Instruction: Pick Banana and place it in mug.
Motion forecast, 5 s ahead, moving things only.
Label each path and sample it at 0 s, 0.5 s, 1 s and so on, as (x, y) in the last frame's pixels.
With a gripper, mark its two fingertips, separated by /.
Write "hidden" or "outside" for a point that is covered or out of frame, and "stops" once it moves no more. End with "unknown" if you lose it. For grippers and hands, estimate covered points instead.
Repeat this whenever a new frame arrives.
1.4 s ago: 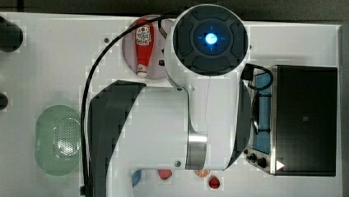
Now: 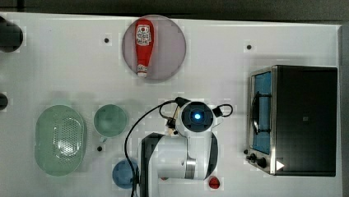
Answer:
peeled yellow toy banana: (177, 122) (177, 122) hidden hidden (181, 122) hidden hidden hidden (110, 120) hidden hidden
gripper: (199, 134)/(176, 126) (194, 120)/(172, 116) (188, 123)/(174, 121) (185, 123)/(177, 122) (195, 122)/(184, 120) (196, 115)/(183, 113) (149, 130)/(135, 127) (100, 130)/(89, 126) (107, 128)/(98, 123) (119, 130)/(104, 121) (112, 125)/(91, 110)

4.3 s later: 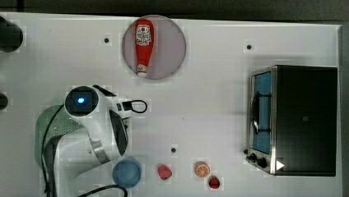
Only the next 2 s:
gripper: (118, 127)/(105, 120) (111, 126)/(90, 112) (120, 126)/(99, 110) (156, 121)/(132, 93) (201, 132)/(179, 95)

